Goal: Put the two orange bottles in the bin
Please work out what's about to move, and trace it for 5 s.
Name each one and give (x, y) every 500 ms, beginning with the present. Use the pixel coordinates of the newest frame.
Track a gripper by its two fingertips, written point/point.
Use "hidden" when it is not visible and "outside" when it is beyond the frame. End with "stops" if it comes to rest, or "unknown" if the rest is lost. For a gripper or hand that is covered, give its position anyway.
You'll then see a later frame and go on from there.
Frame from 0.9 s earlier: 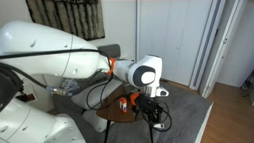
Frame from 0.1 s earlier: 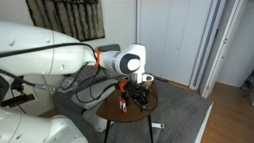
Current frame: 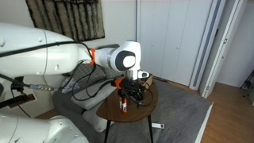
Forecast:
orange glue stick: (124, 105) (124, 105) (124, 105) (124, 105) (124, 105) (124, 105) (124, 105) (124, 105) (125, 98) (126, 90) (129, 77)
orange glue stick: (121, 103) (121, 103) (121, 103) (121, 103) (121, 103) (121, 103) (121, 103) (121, 103) (122, 97) (123, 88) (126, 76)
gripper: (139, 108)/(125, 104) (126, 98)/(113, 95) (127, 97)/(115, 93) (126, 99)/(116, 94) (126, 100)/(117, 94) (127, 101)/(119, 95) (128, 102)/(119, 96) (127, 103)/(120, 98) (126, 102)/(121, 99) (129, 86)/(122, 84) (131, 73)/(124, 71)

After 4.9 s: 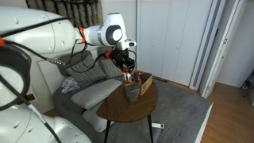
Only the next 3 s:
orange glue stick: (129, 76) (132, 81) (133, 85) (133, 87) (132, 90) (132, 92) (132, 93)
orange glue stick: (126, 75) (129, 80) (130, 84) (130, 87) (129, 89) (129, 91) (130, 93)
gripper: (130, 73)/(124, 71) (134, 77)/(127, 76) (136, 82)/(130, 81) (135, 84)/(129, 82) (134, 87)/(128, 85) (134, 88)/(128, 86) (137, 85)/(128, 82)

